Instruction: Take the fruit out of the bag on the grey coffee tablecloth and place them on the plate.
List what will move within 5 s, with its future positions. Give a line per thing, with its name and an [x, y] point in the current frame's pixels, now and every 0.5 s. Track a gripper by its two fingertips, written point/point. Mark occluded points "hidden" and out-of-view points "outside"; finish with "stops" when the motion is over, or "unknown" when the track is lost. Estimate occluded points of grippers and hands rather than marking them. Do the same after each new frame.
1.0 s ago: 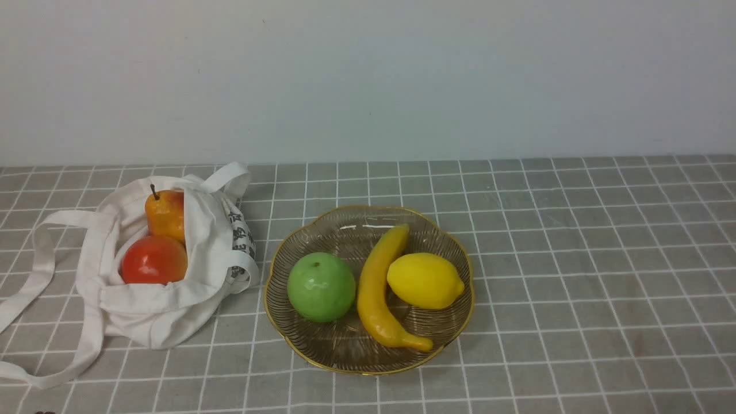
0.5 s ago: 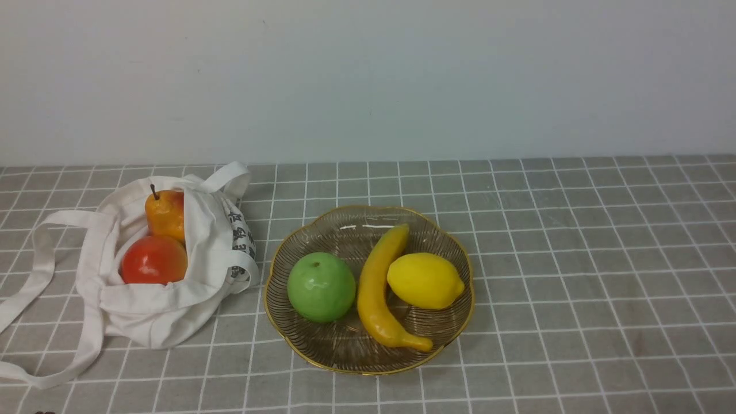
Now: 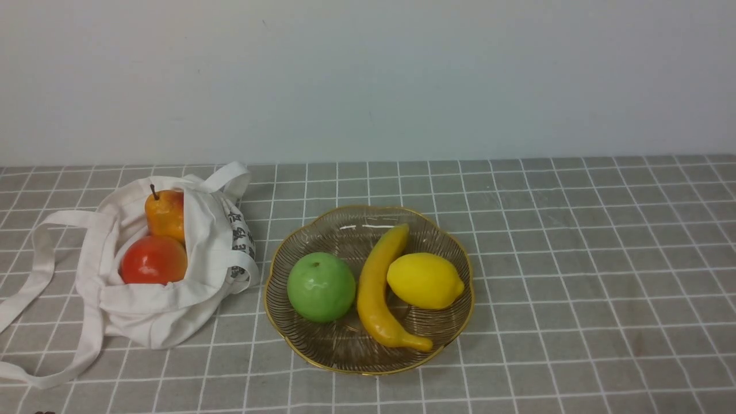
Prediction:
red pomegranate: [154, 263] [154, 263] [154, 263] [154, 263] [154, 263] [154, 263] [154, 263] [153, 265] [141, 258] [217, 247] [292, 237]
robot's left gripper: outside [64, 391]/[64, 391] outside [89, 321]/[89, 321] [136, 236]/[136, 236] [130, 230]/[169, 234] [123, 251]/[181, 260] [131, 254]/[181, 262] [119, 245]/[170, 253] [127, 184]/[185, 185] [311, 181]/[359, 192]

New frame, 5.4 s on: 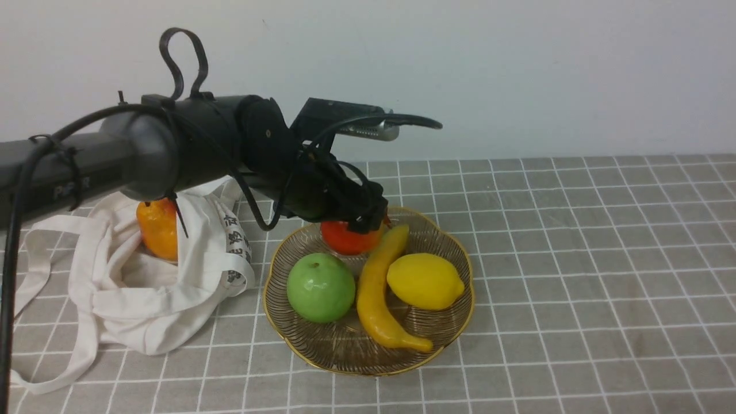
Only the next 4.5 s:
robot's left gripper: [332, 210]/[378, 221] [320, 171]/[358, 180] [81, 30]/[81, 30] outside outside [42, 413]/[42, 413] outside stops

